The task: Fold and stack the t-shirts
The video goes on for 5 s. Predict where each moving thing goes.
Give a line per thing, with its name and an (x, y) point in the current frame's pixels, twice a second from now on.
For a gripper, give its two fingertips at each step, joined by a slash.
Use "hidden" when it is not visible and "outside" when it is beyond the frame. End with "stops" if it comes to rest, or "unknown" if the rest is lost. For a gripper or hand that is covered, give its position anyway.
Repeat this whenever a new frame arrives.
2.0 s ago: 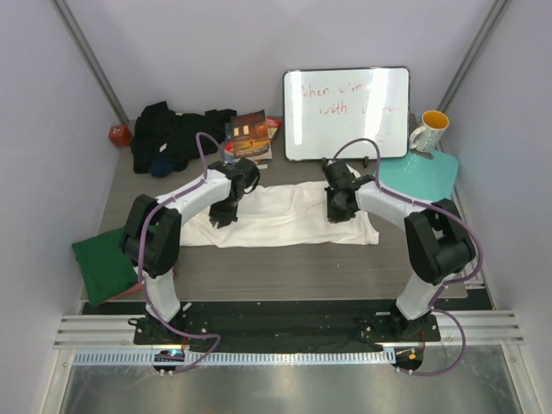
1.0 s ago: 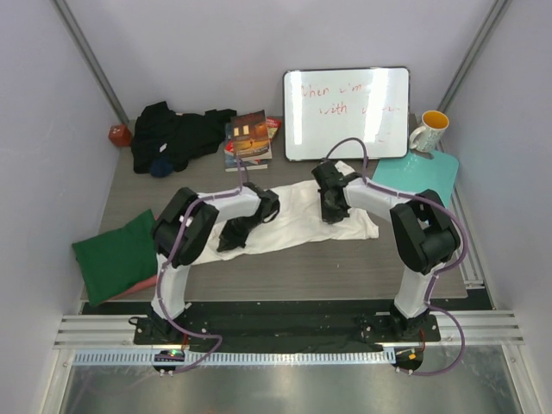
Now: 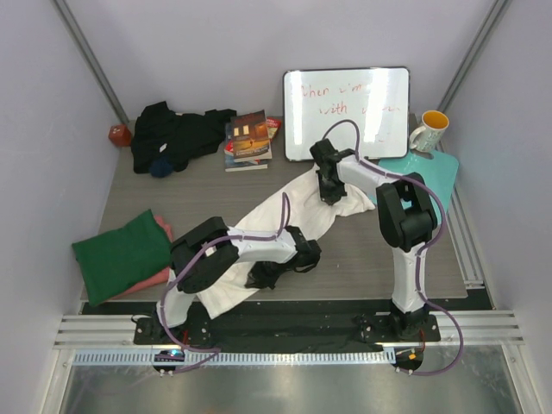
robot's left gripper: (248, 285)/(248, 285) (252, 281)/(253, 281) (253, 258)/(253, 258) (251, 270)/(251, 270) (249, 273)/(249, 273) (255, 274)/(255, 274) (263, 275)/(264, 275) (263, 252)/(268, 254) (239, 266)/(239, 266) (236, 291)/(236, 291) (242, 296)/(242, 296)
robot's right gripper: (332, 204)/(332, 204) (344, 197)/(348, 197) (355, 209)/(357, 209) (355, 209)/(355, 209) (349, 196)/(349, 196) (361, 191)/(361, 191) (369, 192)/(369, 192) (369, 168)/(373, 169) (362, 192)/(363, 192) (362, 185)/(363, 185) (365, 181)/(365, 181)

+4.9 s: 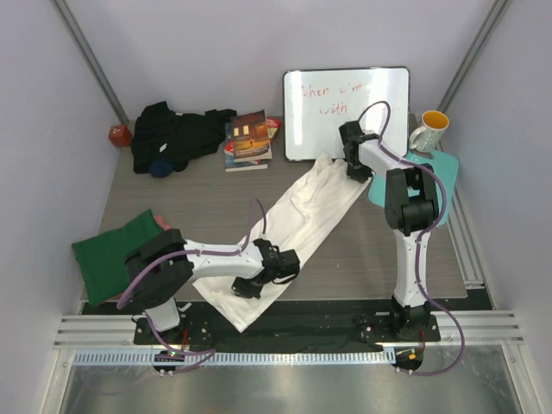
white t-shirt: (282, 241) (286, 243) (290, 244) (292, 244) (292, 244) (292, 244) (291, 248) (291, 251) (300, 250) (311, 248) (320, 247)
robot's left gripper: (239, 294)/(239, 294) (260, 306)/(260, 306) (248, 268)/(261, 272) (225, 250)/(236, 251) (237, 265)/(242, 266) (243, 274)/(243, 275) (243, 282)/(243, 282) (243, 296)/(243, 296) (256, 306)/(256, 306) (275, 304)/(275, 304) (282, 304)/(282, 304)
robot's right gripper: (363, 182)/(364, 182) (366, 178)/(367, 178) (364, 165)/(371, 167) (349, 204)/(358, 207) (346, 188)/(349, 188) (358, 184)/(361, 185) (354, 184)/(354, 184) (331, 181)/(331, 181) (334, 177)/(334, 177) (349, 178)/(349, 178) (359, 183)/(360, 183)

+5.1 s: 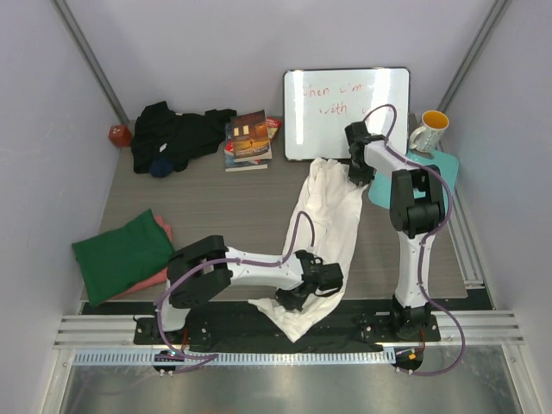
white t-shirt: (321, 247) (319, 247) (319, 247) (319, 247) (319, 247) (319, 247) (315, 250) (309, 253) (304, 254) (299, 248) (295, 242)
robot's left gripper: (283, 304)/(283, 304) (279, 283)/(289, 289) (242, 279)/(260, 284) (260, 268)/(276, 273) (290, 219)/(290, 219) (302, 210)/(302, 210) (296, 213)/(296, 213) (284, 227)/(284, 227) (281, 232)/(281, 232) (271, 210)/(271, 210) (267, 202)/(267, 202)
robot's right gripper: (359, 184)/(363, 185) (365, 175)/(374, 177) (346, 225)/(359, 228) (344, 249)/(359, 252) (359, 199)/(359, 199) (358, 201)/(358, 201) (350, 198)/(350, 198) (320, 203)/(320, 203) (309, 205)/(309, 205) (317, 189)/(317, 189) (320, 182)/(320, 182)

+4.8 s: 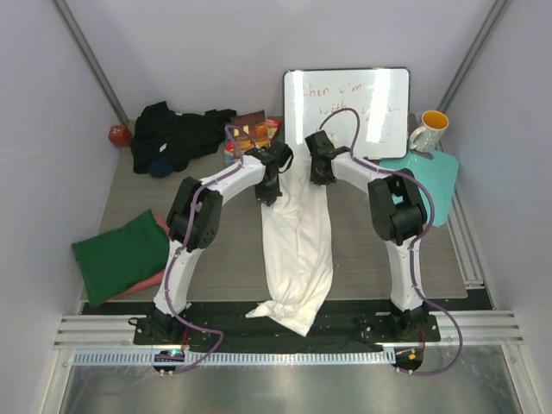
robot's left gripper: (268, 204)/(268, 204) (267, 202)/(268, 201) (246, 209)/(255, 208) (241, 251)/(253, 250) (252, 281)/(263, 281) (261, 286)/(273, 286) (257, 295)/(269, 294) (259, 309)/(271, 309) (264, 313)/(281, 314) (267, 318)/(279, 318) (267, 321)/(279, 321)
robot's right gripper: (320, 183)/(320, 183) (318, 183)/(318, 183) (316, 170)/(326, 170) (320, 253)/(331, 253) (312, 289)/(325, 288) (314, 309)/(328, 308) (305, 310)/(317, 310) (314, 309)/(314, 309) (319, 307)/(319, 307) (319, 308)/(321, 308) (320, 311)/(322, 311)

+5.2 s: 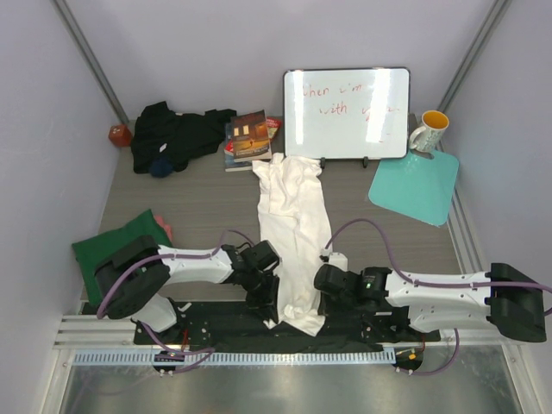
white t-shirt: (294, 241) (294, 239) (295, 240) (296, 248) (296, 248) (296, 248) (299, 248) (299, 245) (295, 225) (293, 216) (294, 213)
robot's left gripper: (273, 321)/(277, 321) (283, 315)/(283, 315) (288, 307)/(288, 307) (274, 322)/(277, 322) (266, 331)/(277, 329) (273, 337)/(280, 336) (279, 345)/(280, 345) (280, 329)/(280, 329) (273, 276)/(273, 276) (270, 263)/(270, 263) (270, 246)/(270, 246)
robot's right gripper: (321, 312)/(321, 312) (320, 301)/(321, 300) (330, 303)/(330, 303) (331, 319)/(338, 318) (327, 322)/(339, 320) (331, 326)/(332, 326) (336, 326)/(336, 326) (340, 312)/(340, 312) (336, 280)/(336, 280) (334, 248)/(334, 248) (329, 225)/(329, 225)

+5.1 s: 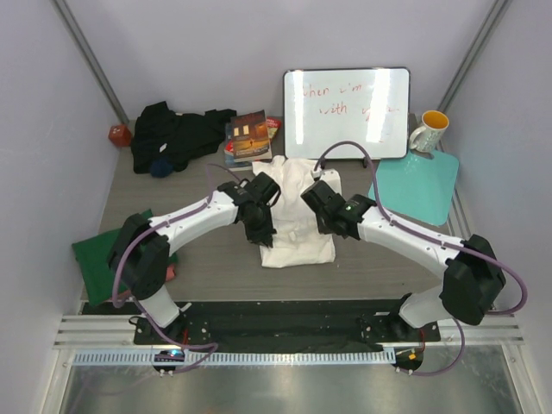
white t-shirt: (294, 213) (294, 212) (293, 211) (293, 211) (293, 211) (293, 211) (294, 215) (295, 228) (296, 240) stops
robot's left gripper: (270, 245)/(270, 245) (269, 240)/(269, 240) (264, 237)/(267, 236) (259, 210)/(264, 209) (256, 176)/(260, 174) (275, 226)/(275, 226) (284, 251)/(284, 251) (280, 268)/(280, 268) (260, 287)/(262, 288) (274, 270)/(278, 270) (277, 276)/(277, 276)
robot's right gripper: (329, 223)/(329, 223) (328, 220)/(328, 220) (322, 216)/(329, 214) (319, 198)/(326, 197) (321, 178)/(327, 178) (321, 237)/(321, 237) (317, 248)/(317, 248) (308, 274)/(308, 274) (316, 291)/(322, 290) (314, 271)/(315, 271) (310, 274)/(310, 274)

